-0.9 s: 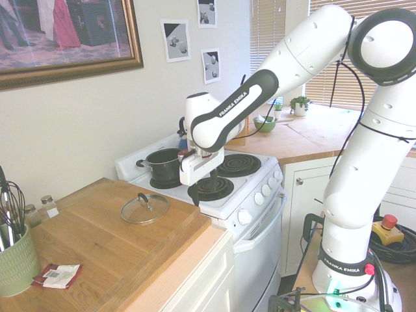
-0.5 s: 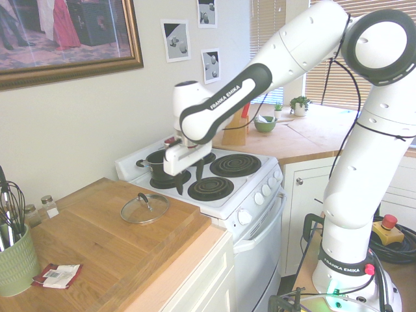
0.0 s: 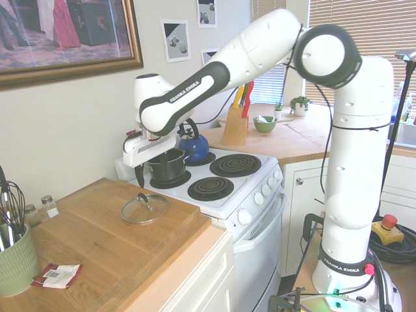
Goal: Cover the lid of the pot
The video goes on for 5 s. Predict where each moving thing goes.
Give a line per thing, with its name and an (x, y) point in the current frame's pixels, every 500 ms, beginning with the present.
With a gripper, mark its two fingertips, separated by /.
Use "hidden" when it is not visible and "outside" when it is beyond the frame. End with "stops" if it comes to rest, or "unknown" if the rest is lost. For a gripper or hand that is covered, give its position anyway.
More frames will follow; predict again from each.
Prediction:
glass pot lid: (145, 209) (145, 209) (145, 209) (145, 209) (146, 207) (150, 181) (160, 146) (163, 148) (164, 152) stops
black two-finger gripper: (142, 188)/(164, 175) (133, 209)/(153, 196) (133, 208)/(151, 197) (139, 204)/(150, 198) (141, 203)/(148, 199) (145, 176)/(150, 173) (156, 140)/(160, 139) (159, 143)/(163, 142) (160, 147)/(164, 146) stops

